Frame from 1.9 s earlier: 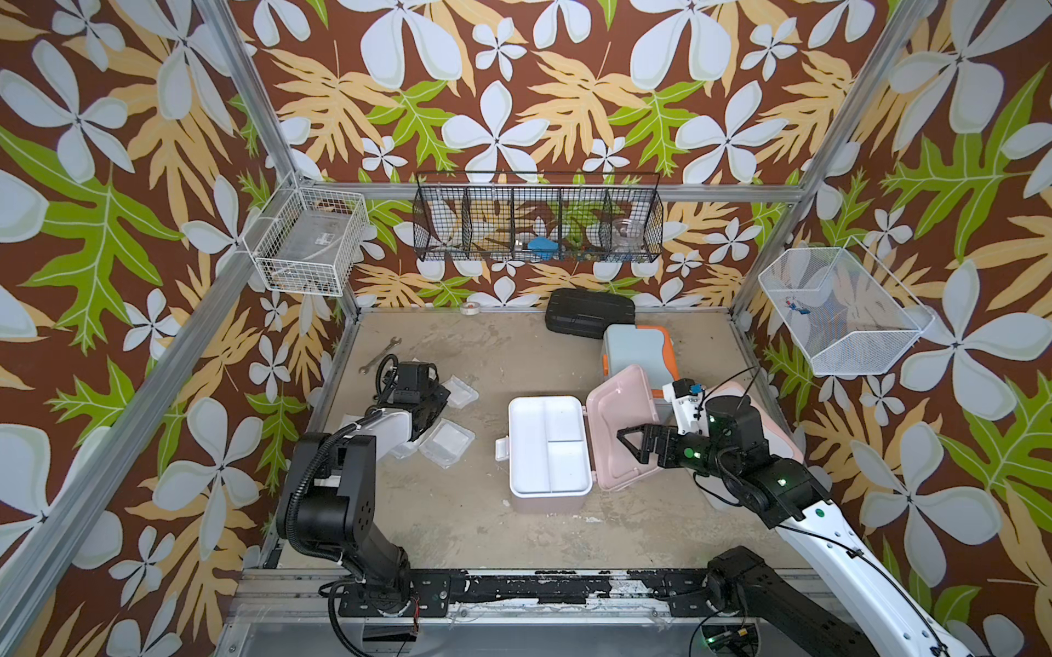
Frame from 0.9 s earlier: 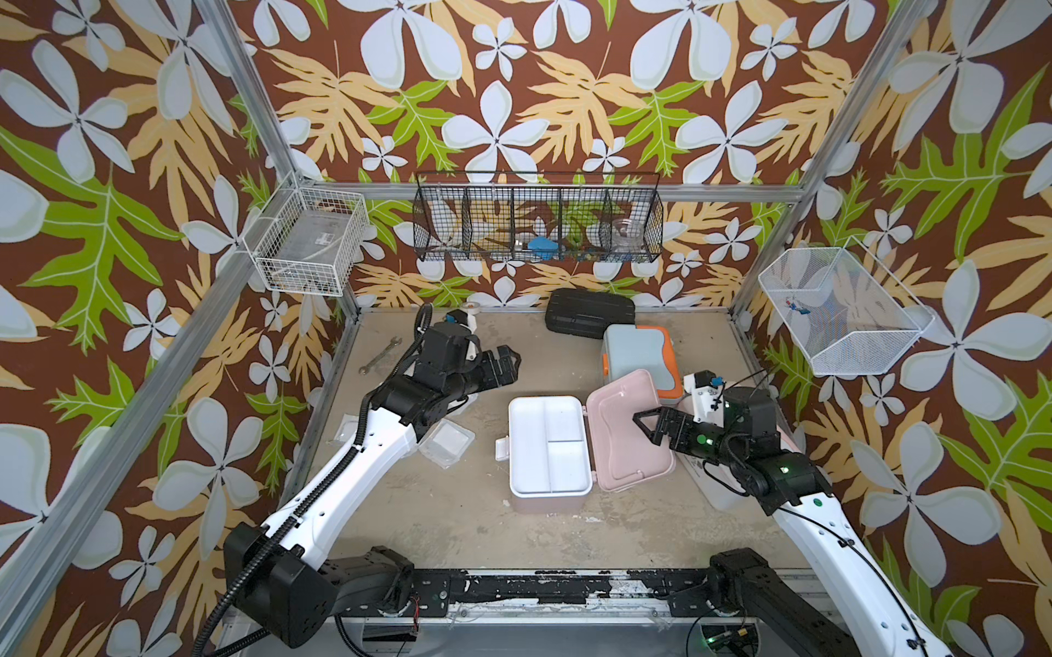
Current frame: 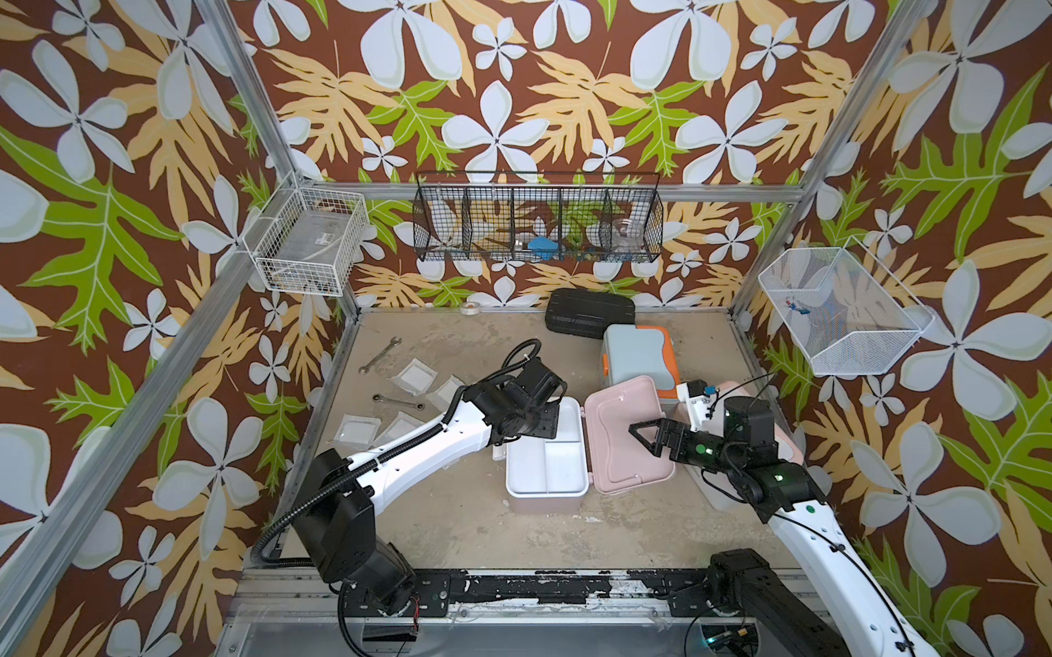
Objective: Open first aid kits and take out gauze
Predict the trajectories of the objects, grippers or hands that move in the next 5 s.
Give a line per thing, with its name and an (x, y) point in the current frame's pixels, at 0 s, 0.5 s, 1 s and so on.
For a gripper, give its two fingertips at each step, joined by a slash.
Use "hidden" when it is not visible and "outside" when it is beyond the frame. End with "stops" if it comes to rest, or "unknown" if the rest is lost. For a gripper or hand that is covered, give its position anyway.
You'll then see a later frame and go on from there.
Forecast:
white divided tray: (546, 445) (542, 447) (537, 447) (533, 447) (539, 434) (495, 374) (419, 388) (422, 389) (432, 387) (488, 395) (524, 420)
robot's left gripper: (523, 417)/(553, 421) (537, 423)/(547, 424) (541, 418)/(544, 419) (542, 415)/(544, 415) (549, 400)/(550, 400) (501, 340)/(502, 340) (407, 356)/(408, 355) (409, 370)/(409, 368) (418, 356)/(418, 355) (493, 353)/(494, 352) (538, 386)/(540, 386)
robot's right gripper: (630, 428)/(654, 434) (629, 433)/(652, 440) (627, 431)/(649, 438) (626, 430)/(646, 438) (626, 430)/(646, 438) (627, 428)/(648, 435) (629, 425)/(649, 434) (629, 424)/(649, 434) (629, 420)/(649, 429) (631, 407)/(650, 416) (629, 402)/(647, 410)

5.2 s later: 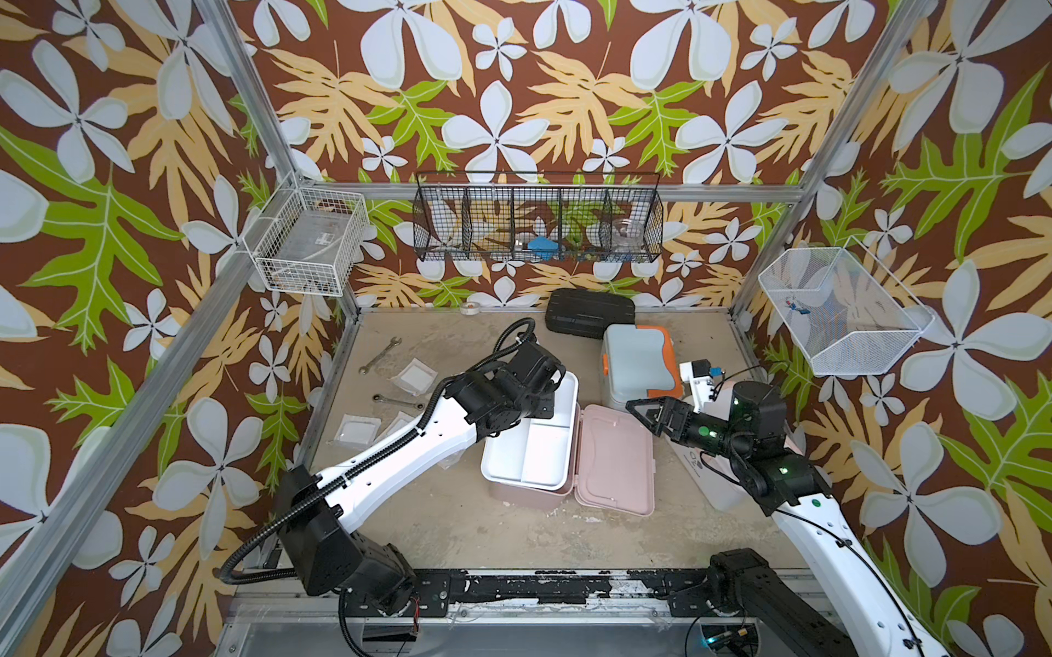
white divided tray: (531, 430) (529, 439) (527, 442) (526, 443) (525, 443) (527, 445) (531, 448) (532, 447) (538, 447) (555, 450) (557, 450)
robot's left gripper: (539, 395)/(540, 395) (535, 407)/(537, 407) (537, 409)/(539, 409) (532, 414)/(533, 415) (531, 417)/(533, 417) (533, 416)/(535, 416) (533, 417)/(554, 419) (490, 421)/(531, 420) (504, 443)/(542, 440) (516, 447)/(551, 442) (481, 420)/(520, 412)
robot's right gripper: (628, 404)/(647, 413) (634, 419)/(662, 430) (629, 444)/(656, 457) (625, 439)/(648, 451) (624, 446)/(649, 460) (619, 440)/(636, 453) (624, 416)/(637, 425) (625, 410)/(637, 418) (618, 406)/(630, 412) (599, 408)/(612, 413) (562, 428)/(578, 429)

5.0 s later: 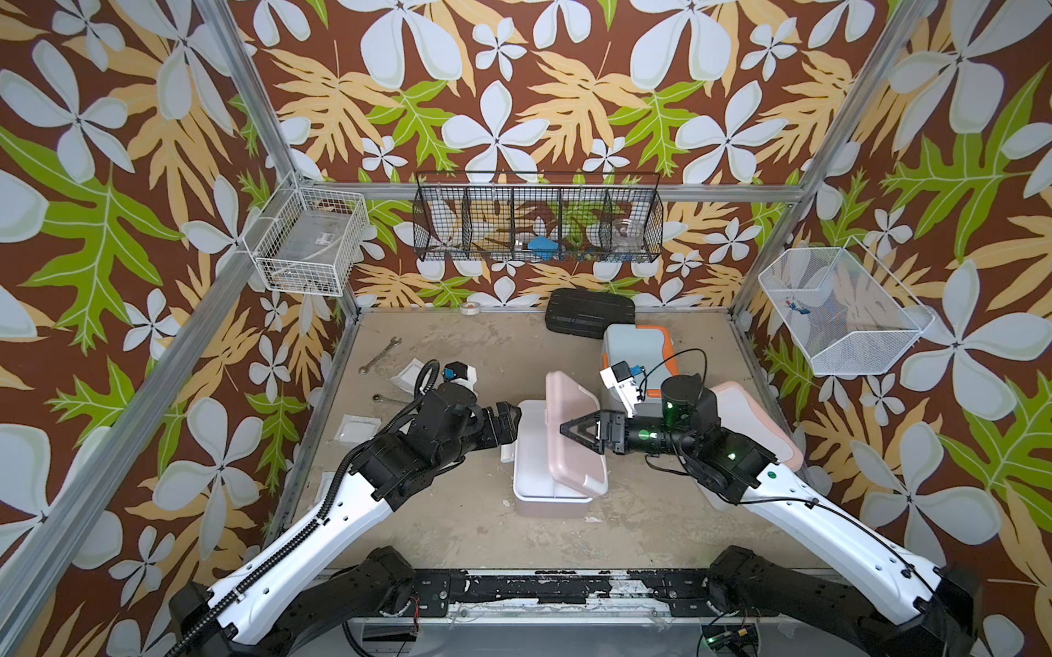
robot's left gripper: (481, 420)/(520, 412) (475, 422)/(514, 413) (474, 444)/(502, 427) (497, 458)/(515, 438) (509, 456)/(517, 438) (519, 453)/(523, 434) (518, 454)/(521, 434) (513, 446)/(516, 428) (494, 423)/(509, 411) (506, 440)/(519, 435) (512, 441)/(524, 438)
robot's right gripper: (562, 428)/(578, 429) (555, 425)/(577, 423) (530, 450)/(546, 442) (536, 454)/(549, 446) stops

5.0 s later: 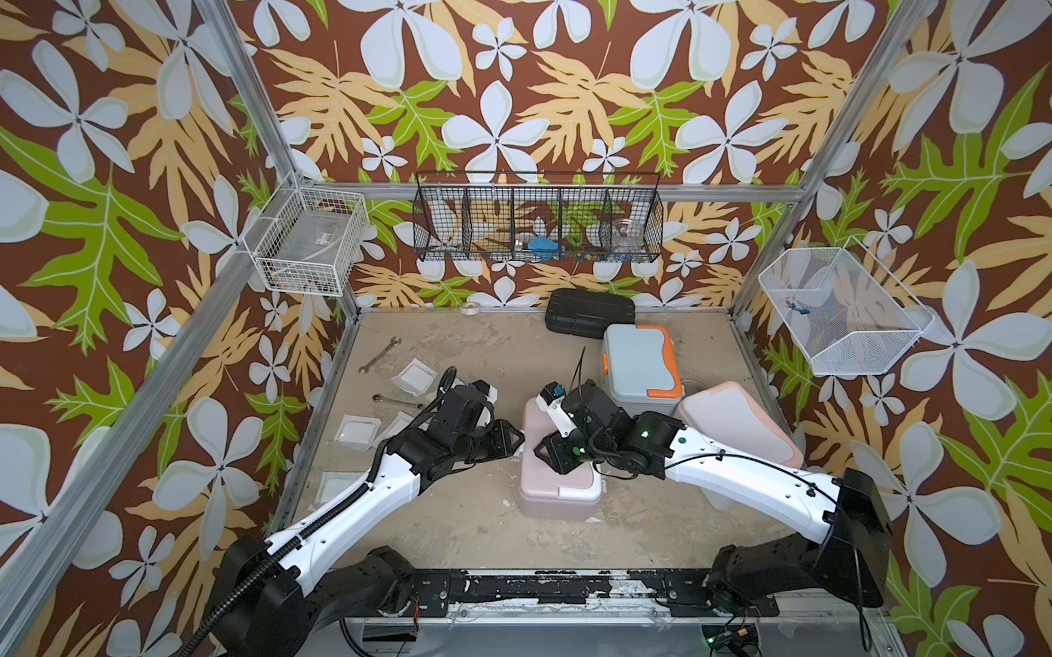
white first aid box with salmon handle: (740, 443) (740, 443) (740, 443) (740, 443) (740, 443) (740, 443) (740, 443) (740, 443) (742, 443) (755, 440) (772, 440)
robot's left gripper: (512, 441)/(524, 438) (508, 443)/(522, 440) (508, 439)/(530, 433) (513, 440)/(536, 434) (515, 448)/(538, 441) (517, 440)/(540, 431) (506, 422)/(533, 414) (467, 422)/(503, 410) (419, 418)/(459, 400) (382, 414)/(423, 395) (373, 429)/(416, 414)
robot's right gripper: (538, 453)/(551, 446) (537, 453)/(551, 445) (541, 453)/(554, 446) (574, 436)/(598, 430) (569, 443)/(591, 437) (565, 431)/(587, 426) (555, 417)/(577, 412) (581, 421)/(619, 409) (638, 416)/(680, 415) (653, 407)/(697, 410) (661, 407)/(706, 408)

